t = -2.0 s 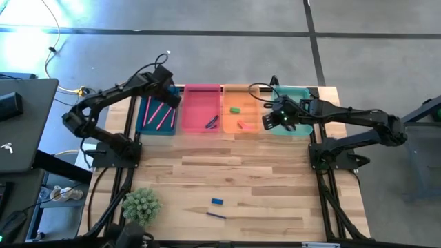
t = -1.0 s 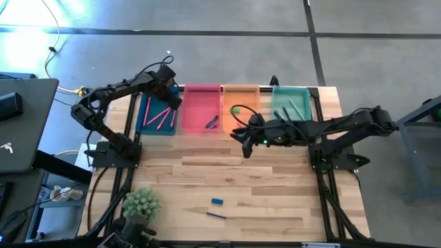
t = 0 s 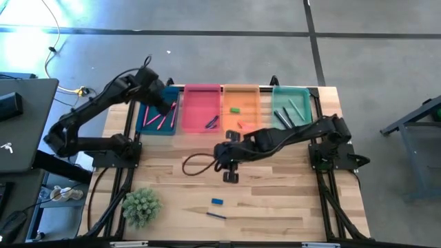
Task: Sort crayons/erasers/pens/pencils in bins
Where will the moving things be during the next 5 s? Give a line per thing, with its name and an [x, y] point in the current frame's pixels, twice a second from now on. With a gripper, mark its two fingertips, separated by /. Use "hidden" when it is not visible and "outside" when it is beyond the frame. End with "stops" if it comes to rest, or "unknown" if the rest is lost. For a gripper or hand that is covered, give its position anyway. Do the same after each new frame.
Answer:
robot's left gripper: [164, 101]/[168, 105] [165, 118]/[168, 121] [168, 122]/[172, 126] [169, 125]/[173, 129] [169, 125]/[173, 130] [169, 125]/[172, 130] [169, 125]/[172, 130] [166, 127]/[170, 132] stops
robot's right gripper: [220, 162]/[220, 157] [220, 178]/[220, 173] [219, 186]/[221, 176] [219, 200]/[220, 191] [217, 206]/[218, 197] [218, 207]/[220, 198] [221, 203]/[222, 201] [221, 203]/[222, 201] [220, 204]/[220, 202] [214, 185]/[215, 183] [215, 158]/[216, 155]

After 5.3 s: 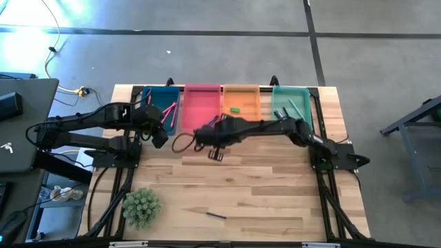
robot's left gripper: [164, 126]/[167, 131] [165, 123]/[169, 128] [170, 121]/[173, 126] [171, 122]/[174, 127] [171, 121]/[174, 127] [171, 121]/[174, 127] [171, 121]/[175, 127] [186, 117]/[189, 125] [194, 122]/[196, 132] [200, 137]/[201, 148] [201, 156]/[201, 166]
robot's right gripper: [218, 139]/[219, 137] [229, 111]/[230, 109] [237, 102]/[239, 100] [235, 110]/[237, 108] [234, 112]/[236, 110] [233, 114]/[239, 110] [238, 102]/[242, 98] [244, 95]/[249, 91] [242, 106]/[245, 100] [246, 104]/[249, 97] [260, 119]/[263, 113]

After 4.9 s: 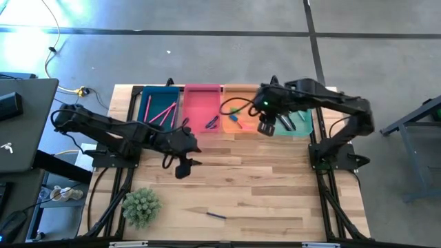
robot's left gripper: [202, 152]/[202, 163] [204, 159]/[204, 171] [210, 177]/[210, 189] [209, 195]/[209, 207] [215, 209]/[215, 220] [213, 210]/[213, 220] [212, 213]/[212, 218] [211, 216]/[211, 216] [213, 214]/[213, 214] [228, 190]/[228, 190] [224, 146]/[224, 146]
robot's right gripper: [260, 117]/[262, 110] [268, 132]/[271, 126] [270, 139]/[273, 133] [269, 139]/[271, 133] [268, 139]/[271, 134] [269, 141]/[271, 135] [269, 140]/[271, 134] [275, 136]/[277, 130] [283, 134]/[285, 128] stops

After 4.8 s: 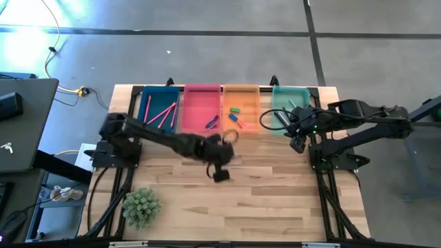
dark blue crayon: hidden [217, 117] [205, 99] [206, 106] [205, 108] [208, 117] stops
robot's left gripper: [229, 163]/[229, 163] [215, 122]/[215, 122] [204, 102]/[204, 102] [203, 108]/[203, 108] [202, 110]/[202, 110] [201, 109]/[205, 112] [209, 92]/[212, 97] [206, 95]/[208, 100] [191, 116]/[191, 120] [177, 128]/[177, 130] [175, 133]/[175, 133]
robot's right gripper: [285, 134]/[287, 129] [284, 134]/[287, 128] [284, 128]/[287, 123] [284, 118]/[289, 114] [284, 112]/[289, 109] [285, 109]/[290, 106] [283, 114]/[288, 112] [285, 104]/[291, 101] [302, 90]/[308, 88] [307, 95]/[313, 92] [294, 109]/[298, 107]

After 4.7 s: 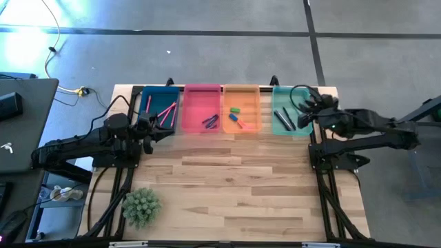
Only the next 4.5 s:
robot's right gripper: [299, 104]/[305, 101] [294, 110]/[299, 108] [288, 113]/[291, 110] [280, 124]/[283, 121] [278, 131]/[280, 127] [277, 136]/[278, 131] stops

